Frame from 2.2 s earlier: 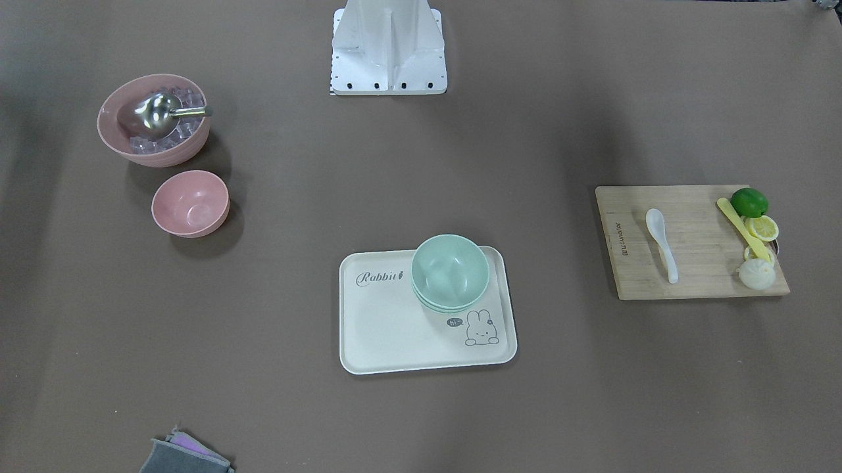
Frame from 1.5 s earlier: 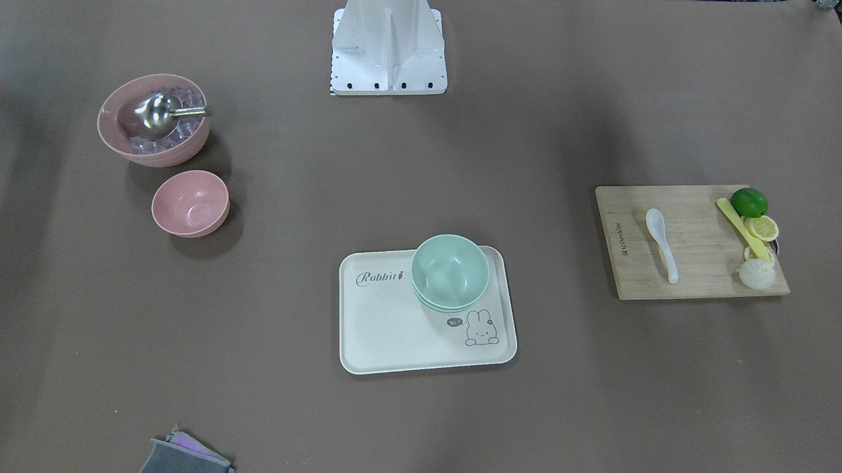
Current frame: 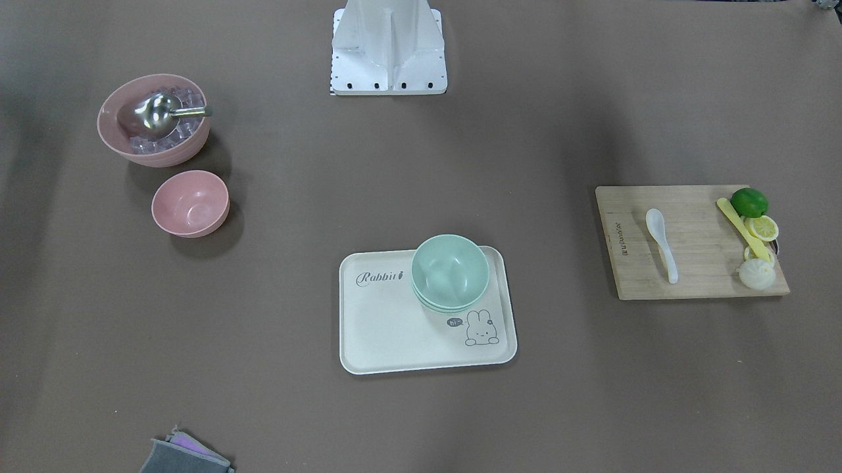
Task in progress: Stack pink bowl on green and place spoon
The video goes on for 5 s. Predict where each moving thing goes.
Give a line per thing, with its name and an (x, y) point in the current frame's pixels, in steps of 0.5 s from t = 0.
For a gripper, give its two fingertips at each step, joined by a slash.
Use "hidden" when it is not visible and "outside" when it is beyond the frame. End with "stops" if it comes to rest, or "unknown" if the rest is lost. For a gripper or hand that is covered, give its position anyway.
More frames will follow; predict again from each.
small pink bowl: (191, 204) (191, 204) (191, 204) (191, 204) (191, 204) (191, 204) (191, 204) (191, 204) (192, 205) (193, 207) (202, 220)
robot's left gripper: outside outside outside (822, 223)/(773, 218) (791, 240)/(738, 236) (769, 245)/(717, 244) (759, 248)/(707, 247) stops
robot's right gripper: outside outside outside outside outside outside (105, 221)/(53, 237) (174, 218)/(129, 237) (180, 221)/(139, 237) (167, 227)/(163, 229) (162, 238)/(160, 238)

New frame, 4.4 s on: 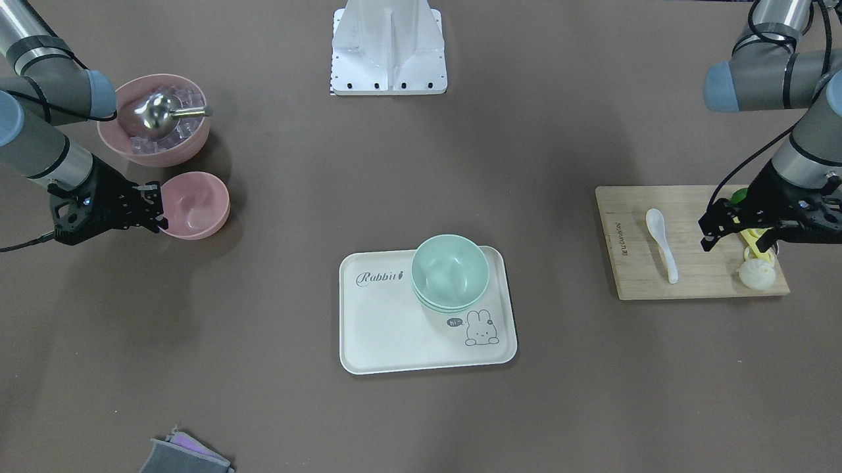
small pink bowl: (192, 205) (201, 218) (209, 231) (215, 240) (219, 244) (221, 246) (222, 246) (222, 246) (222, 245) (222, 245) (240, 244)
white spoon: (662, 243) (662, 243) (662, 243) (662, 243) (662, 243) (662, 243) (662, 243) (662, 243) (660, 240) (658, 236) (635, 226)
robot's left gripper: (757, 248)/(706, 247) (756, 248)/(706, 248) (720, 250)/(672, 251) (696, 265)/(652, 264) (689, 269)/(656, 268) (687, 266)/(657, 266) (678, 262)/(660, 262) (673, 261)/(657, 260) (673, 261)/(658, 260) (668, 259)/(660, 259) (651, 239)/(642, 238)
robot's right gripper: (169, 227)/(161, 231) (162, 235)/(160, 236) (176, 248)/(174, 249) (180, 256)/(178, 257) (185, 258)/(182, 259) stops

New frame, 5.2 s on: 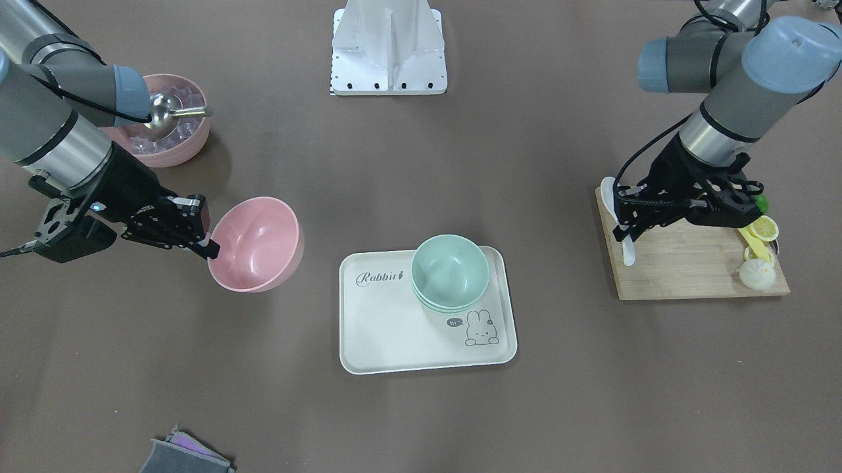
small pink bowl: (255, 244) (349, 259) (426, 262) (446, 258) (452, 261) stops
white spoon: (617, 218) (584, 224) (572, 232) (574, 240) (570, 243) (562, 242) (523, 257) (484, 272) (465, 280) stops
robot's left gripper: (630, 238)/(621, 237) (589, 243)/(581, 244) (589, 252)/(581, 253) (591, 263)/(583, 264) (590, 264)/(583, 265) (572, 265)/(564, 266) (500, 290)/(492, 291) (486, 291)/(477, 293) (502, 248)/(460, 253) (598, 226)/(545, 228) (777, 237)/(712, 237)
robot's right gripper: (216, 258)/(214, 258) (306, 267)/(304, 267) (393, 272)/(391, 272) (416, 266)/(414, 266) (422, 262)/(411, 263) (429, 258)/(385, 260) (375, 258)/(325, 262) (326, 268)/(275, 274) (277, 267)/(225, 276) (154, 265)/(100, 278) outside

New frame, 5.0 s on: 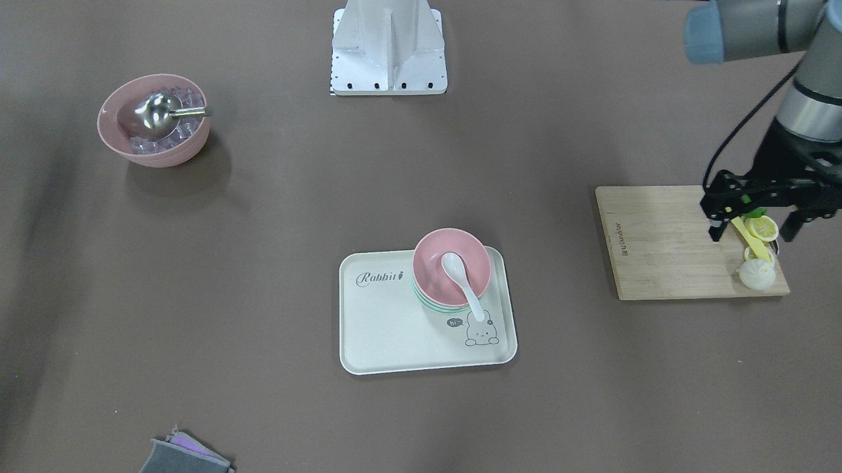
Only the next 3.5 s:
robot's left gripper: (769, 237)/(704, 237) outside/(813, 245) outside outside outside outside outside outside

